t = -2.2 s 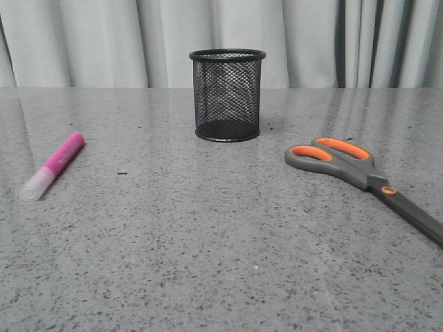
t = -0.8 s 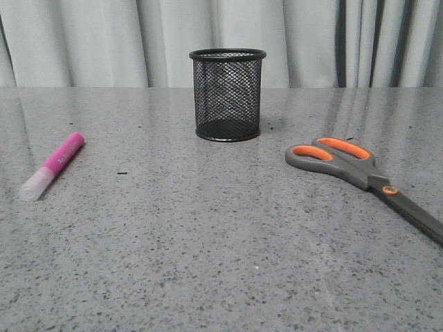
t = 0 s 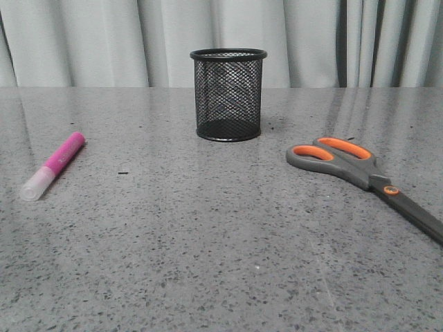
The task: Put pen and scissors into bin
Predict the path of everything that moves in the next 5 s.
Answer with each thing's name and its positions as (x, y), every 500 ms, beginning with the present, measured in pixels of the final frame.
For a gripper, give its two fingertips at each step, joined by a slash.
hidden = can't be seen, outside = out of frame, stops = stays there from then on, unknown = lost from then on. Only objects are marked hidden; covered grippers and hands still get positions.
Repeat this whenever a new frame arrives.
pink pen with clear cap: (53, 166) (53, 166) (51, 166) (48, 164) hidden hidden (225, 40) (225, 81) stops
robot's left gripper: outside (17, 131)/(45, 126) (57, 166)/(83, 167) (63, 187)/(89, 188) (137, 70)/(144, 68) outside (247, 51)/(254, 49) outside outside stops
robot's right gripper: outside outside outside outside outside outside outside outside (357, 21)/(396, 25) (345, 160)/(387, 153) (345, 222)/(388, 213)

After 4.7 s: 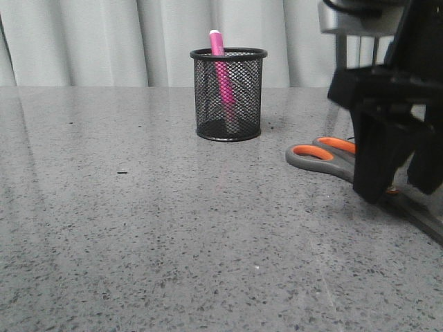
pink pen with clear cap: (224, 82) (224, 82) (224, 82) (224, 82) (224, 82) (220, 82) (214, 81) stops
gray and orange scissors: (365, 180) (365, 180) (363, 126) hidden (232, 14) (227, 53) (219, 54) stops
robot's right gripper: (357, 218)/(400, 209) (344, 223)/(384, 215) (357, 176)/(373, 173) outside (221, 14)/(233, 14) (219, 52)/(231, 52) (212, 3)/(252, 4) outside stops

